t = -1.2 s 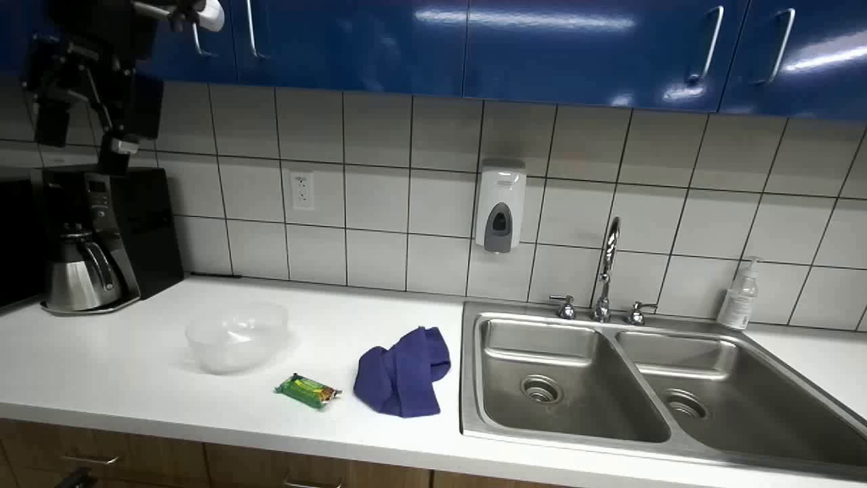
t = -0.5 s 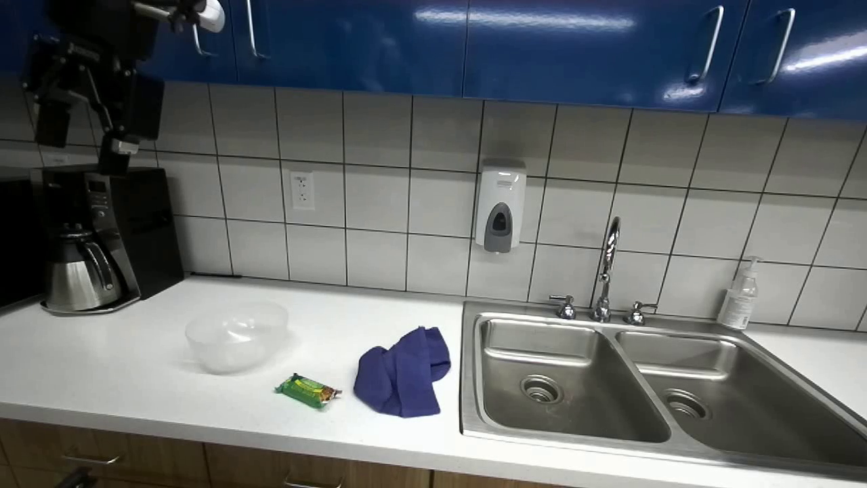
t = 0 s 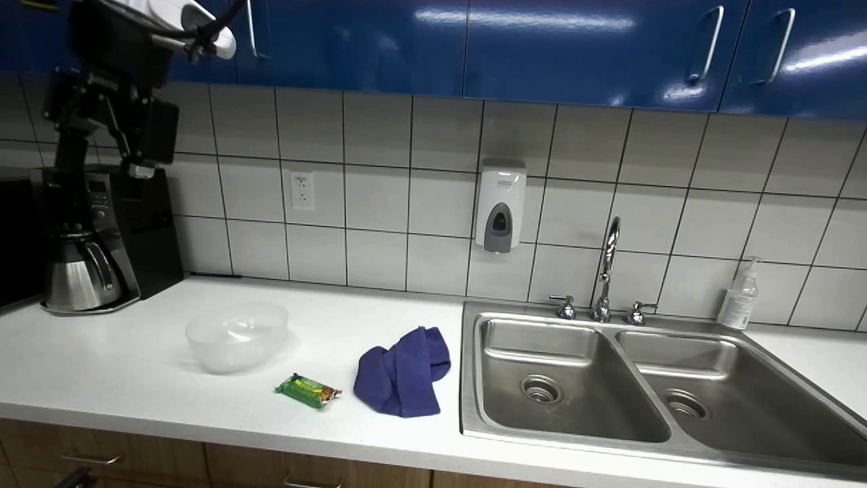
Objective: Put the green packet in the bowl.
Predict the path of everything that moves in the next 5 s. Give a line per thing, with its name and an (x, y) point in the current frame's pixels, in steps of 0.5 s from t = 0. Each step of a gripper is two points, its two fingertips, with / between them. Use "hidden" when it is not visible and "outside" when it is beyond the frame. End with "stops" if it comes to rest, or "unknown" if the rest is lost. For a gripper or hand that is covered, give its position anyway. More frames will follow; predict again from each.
gripper: (134, 199)/(74, 174) (191, 243)/(134, 225) (248, 279)/(181, 270) (300, 297)/(228, 299) (341, 330)/(279, 339) (348, 352)/(293, 364) (337, 358)/(286, 371) (326, 369)/(277, 383) (326, 375)/(278, 390) stops

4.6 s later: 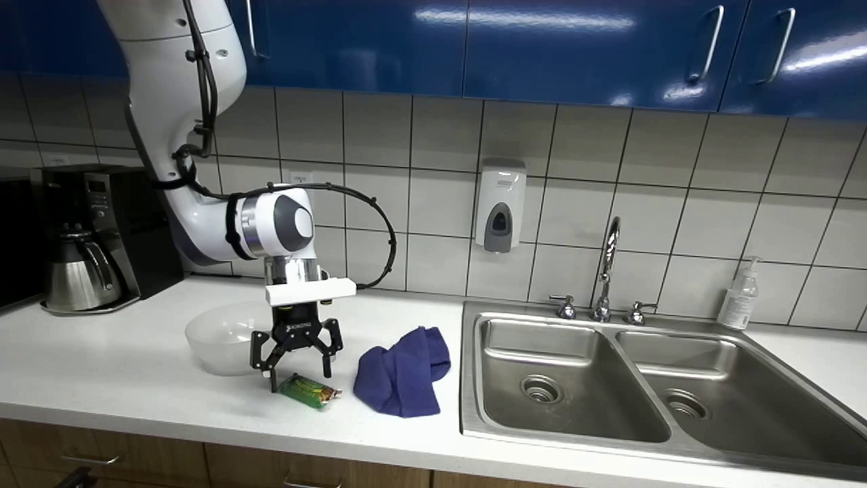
green snack packet: (308, 392) (308, 392) (308, 392) (309, 391) (311, 390) (313, 388) (314, 366) (316, 344) (297, 330) (276, 318) (259, 316)
gripper: (326, 377)/(277, 392) (325, 376)/(279, 392) (335, 378)/(293, 395) (334, 380)/(294, 398) (327, 387)/(299, 400) (324, 389)/(306, 397) (330, 372)/(312, 380) (327, 347)/(309, 354) (313, 324)/(295, 332) (287, 320)/(268, 328) (270, 316)/(252, 324)

